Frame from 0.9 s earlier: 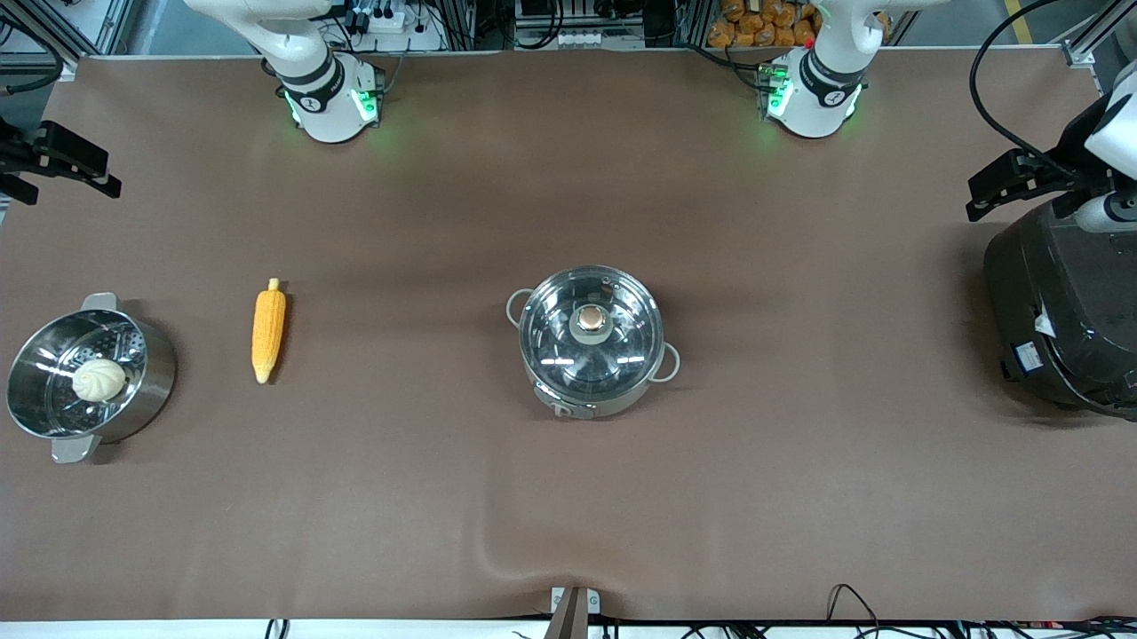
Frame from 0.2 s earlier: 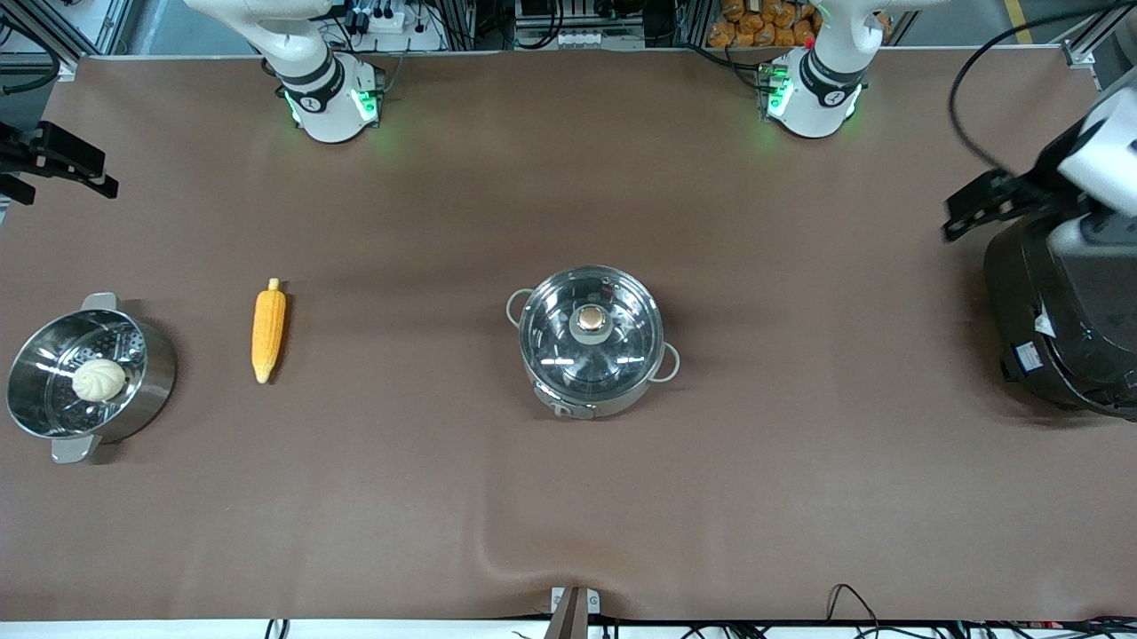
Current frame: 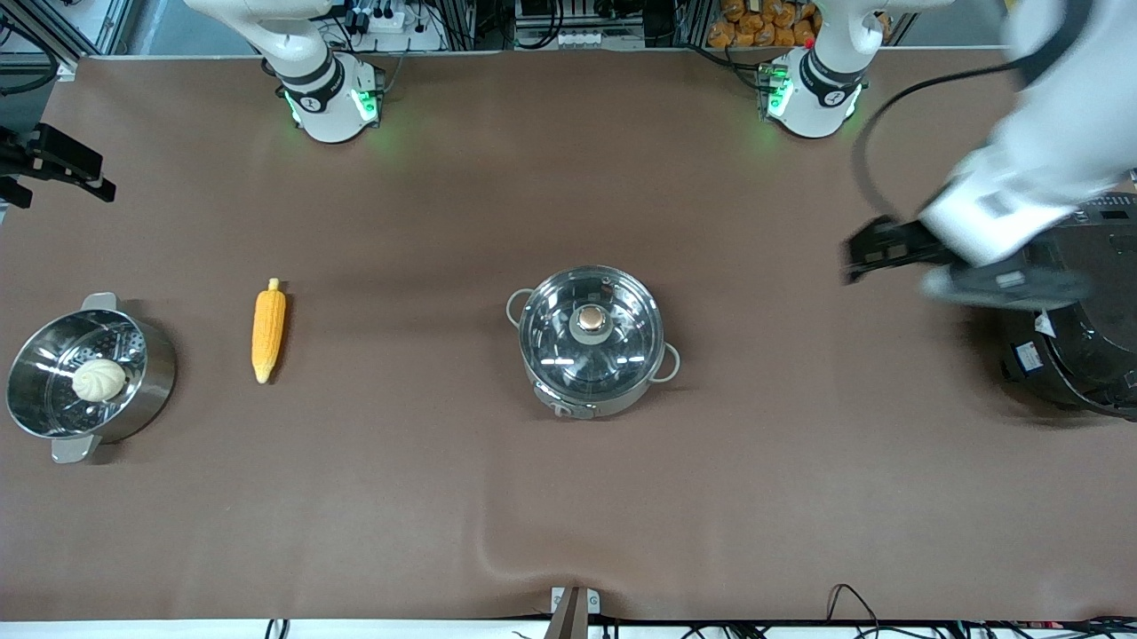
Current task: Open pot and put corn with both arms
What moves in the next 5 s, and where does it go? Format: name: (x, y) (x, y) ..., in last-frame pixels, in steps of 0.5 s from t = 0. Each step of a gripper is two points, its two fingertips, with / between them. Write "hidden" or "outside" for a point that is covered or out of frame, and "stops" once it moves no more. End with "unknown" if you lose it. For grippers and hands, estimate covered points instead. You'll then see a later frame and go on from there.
yellow corn cob: (268, 332) (268, 332) (268, 332) (268, 332) (268, 332) (268, 332) (266, 332) (266, 333) (340, 332) (450, 328) (559, 325)
glass pot lid with knob: (590, 330) (590, 330) (590, 330) (590, 330) (590, 330) (590, 330) (590, 330) (639, 317) (699, 322) (755, 338) (811, 354)
robot's left gripper: (851, 279)/(923, 286) (643, 320)/(705, 314) (584, 333)/(640, 320) (560, 330)/(613, 316) (563, 332)/(611, 318) (567, 332)/(608, 320) (576, 331)/(603, 323) (613, 323)/(643, 313) (771, 303)/(805, 291) (871, 349)/(901, 340) (825, 357)/(849, 350)
robot's right gripper: (36, 202)/(112, 196) (56, 235)/(129, 229) (145, 299)/(204, 296) (195, 307)/(244, 307) (227, 328)/(271, 330) (239, 329)/(280, 328) (251, 328)/(278, 327) (260, 328)/(275, 327) (278, 325)/(296, 325) (414, 318)/(433, 319) (565, 309)/(582, 312)

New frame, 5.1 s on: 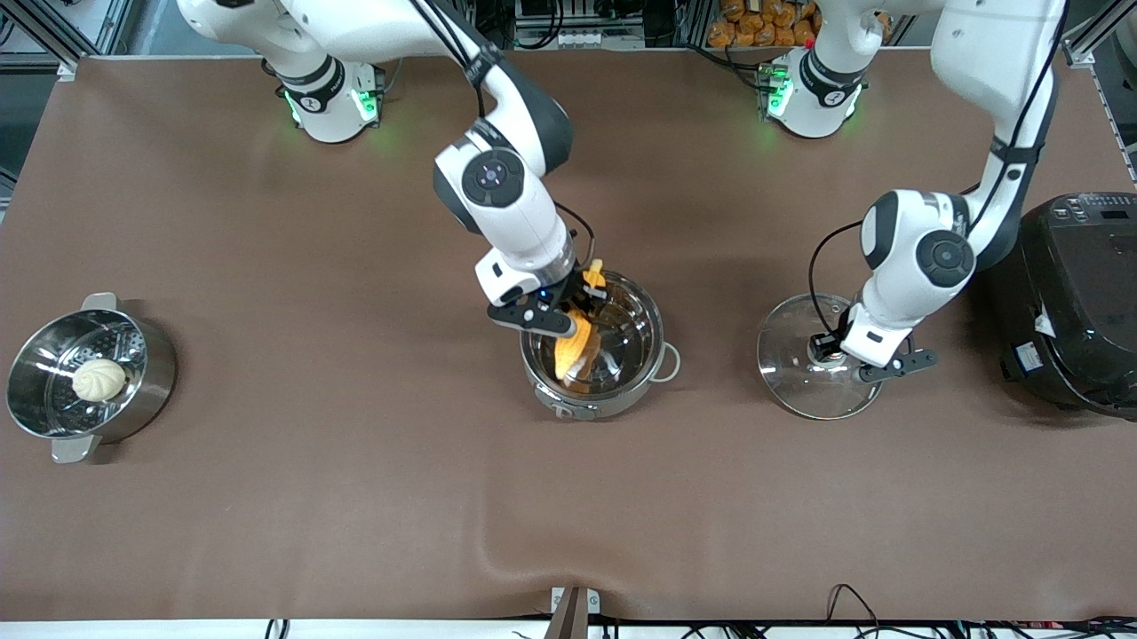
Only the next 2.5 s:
robot's left gripper: (822, 358)/(846, 351) (823, 367)/(854, 359) (899, 346)/(958, 330) (949, 275)/(1016, 257) (979, 261)/(1051, 244) (970, 248)/(1045, 238)
robot's right gripper: (570, 314)/(588, 318) (572, 320)/(601, 327) (533, 320)/(582, 335) (357, 346)/(410, 363) (186, 273)/(248, 282) (104, 222)/(176, 225)

